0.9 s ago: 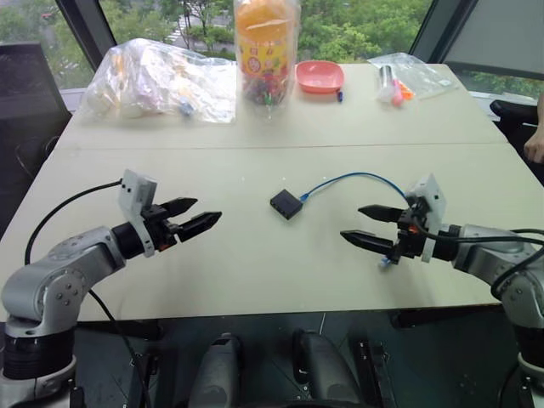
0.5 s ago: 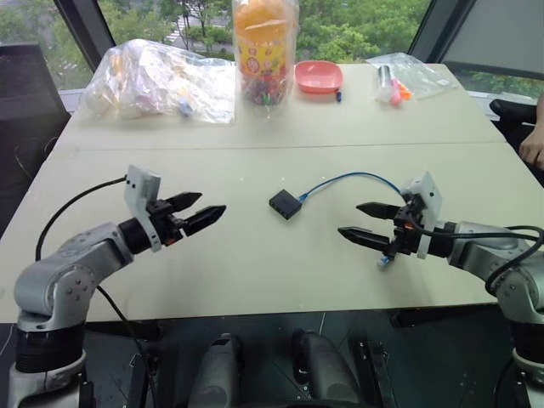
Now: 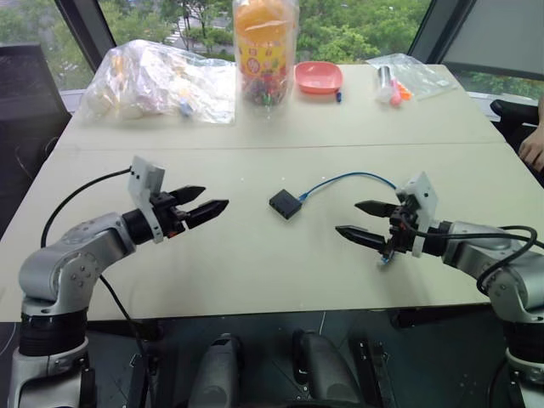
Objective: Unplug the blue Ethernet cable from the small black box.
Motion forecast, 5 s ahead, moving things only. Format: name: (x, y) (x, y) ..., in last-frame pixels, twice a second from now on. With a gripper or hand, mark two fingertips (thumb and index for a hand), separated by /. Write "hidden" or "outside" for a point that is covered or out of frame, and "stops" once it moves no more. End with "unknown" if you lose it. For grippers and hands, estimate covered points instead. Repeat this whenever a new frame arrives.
small black box: (286, 204) (277, 203) (275, 204) (270, 200) (279, 167) (287, 138) (281, 139) (271, 145) (264, 143) stops
blue Ethernet cable: (374, 197) (366, 196) (363, 196) (360, 194) (367, 187) (373, 180) (371, 180) (365, 181) (365, 177) (366, 175) (373, 173)
left gripper: (206, 188)/(230, 201) (217, 194)/(239, 209) (209, 210)/(233, 229) (199, 208)/(224, 226) (218, 163)/(239, 171) (259, 131)/(279, 138) (284, 128)/(297, 135) (283, 128)/(289, 132) (275, 120)/(280, 125) (273, 114)/(278, 120) (275, 110)/(279, 116)
right gripper: (354, 205)/(335, 228) (330, 171)/(318, 207) (302, 184)/(302, 205) (286, 192)/(290, 201) (295, 168)/(296, 172) (303, 141)/(302, 146) (298, 141)/(296, 148) (317, 150)/(299, 161) (315, 141)/(299, 143) (292, 132)/(287, 126) (288, 133)/(284, 128)
human hand on the left: (541, 162)/(531, 168) (536, 147)/(523, 158) (529, 148)/(518, 159) (514, 150)/(505, 160) (518, 151)/(508, 162) (525, 151)/(515, 162) (524, 150)/(515, 161) (523, 150)/(514, 161) (523, 151)/(513, 162) (524, 153)/(515, 165) (526, 155)/(516, 167)
human hand on the right: outside (541, 184)/(537, 188) (535, 184)/(537, 191) (523, 185)/(527, 193) (526, 187)/(530, 195) (532, 188)/(537, 195) (532, 187)/(536, 195) (531, 187)/(536, 194) (531, 186)/(536, 193) (534, 187)/(537, 194) outside

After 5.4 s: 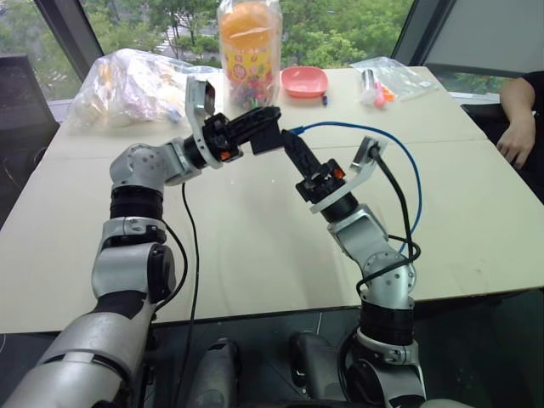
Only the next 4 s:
small black box: (265, 138) (252, 148) (243, 153) (251, 155) (257, 157) (252, 158) (255, 160) (265, 159) (266, 161)
blue Ethernet cable: (378, 171) (359, 175) (344, 180) (345, 181) (351, 181) (355, 181) (388, 188) (418, 206) (408, 214)
left gripper: (276, 107)/(280, 113) (262, 121)/(268, 127) (252, 126)/(258, 133) (260, 126)/(266, 134) (266, 128)/(272, 135) (261, 131)/(267, 138) (264, 139)/(270, 145) (275, 142)/(283, 150) (276, 154)/(293, 165)
right gripper: (285, 133)/(282, 129) (271, 146)/(268, 142) (282, 149)/(278, 144) (285, 147)/(281, 141) (277, 151)/(274, 147) (282, 153)/(278, 150) (319, 145)/(316, 145) (346, 164)/(340, 167) (340, 173)/(320, 180)
human hand on the left: (527, 156)/(517, 168) (528, 154)/(519, 165) (528, 149)/(516, 158) (527, 146)/(513, 154) (527, 146)/(513, 154) (527, 146)/(513, 154) (531, 147)/(518, 155) (539, 151)/(528, 158) (538, 151)/(527, 159)

